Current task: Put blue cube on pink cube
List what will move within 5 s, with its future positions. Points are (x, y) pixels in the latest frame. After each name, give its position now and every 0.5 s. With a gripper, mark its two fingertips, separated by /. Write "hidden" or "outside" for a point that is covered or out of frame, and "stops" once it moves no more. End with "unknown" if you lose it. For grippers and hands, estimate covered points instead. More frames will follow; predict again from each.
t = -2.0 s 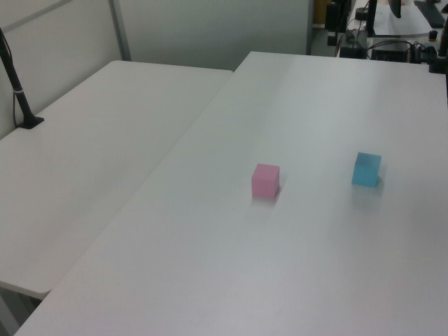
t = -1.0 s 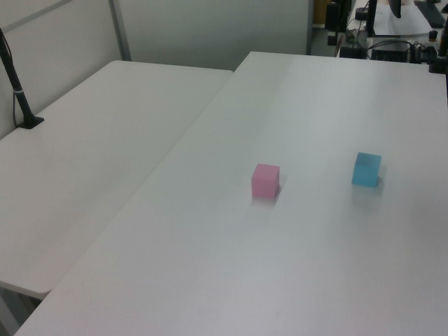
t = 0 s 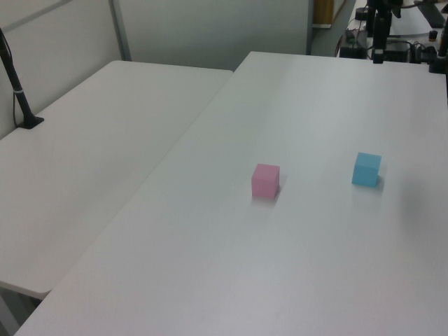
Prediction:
blue cube: (367, 169) (367, 169) (367, 169) (367, 169) (367, 169) (367, 167) (368, 160) (366, 111) (348, 84) (302, 100) (274, 133)
gripper: (382, 50)/(378, 63) (389, 62)/(387, 76) (379, 100)/(377, 116) (373, 146)/(369, 163) (370, 156)/(365, 174) (369, 167)/(365, 181) (368, 165)/(365, 176) (367, 110)/(365, 121) (351, 83)/(348, 93) (302, 95)/(298, 106) (278, 134)/(273, 147)

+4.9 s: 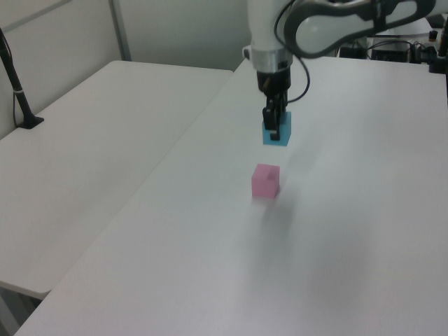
blue cube: (277, 128) (263, 150) (260, 155) (265, 161) stops
gripper: (281, 127)/(276, 139) (267, 148)/(261, 160) (264, 153)/(258, 165) (269, 159)/(263, 172) (272, 158)/(264, 175) (271, 144)/(261, 163) (276, 128)/(265, 146) (289, 107)/(280, 125) (322, 55)/(315, 69) (353, 28)/(346, 42) (357, 30)/(350, 43)

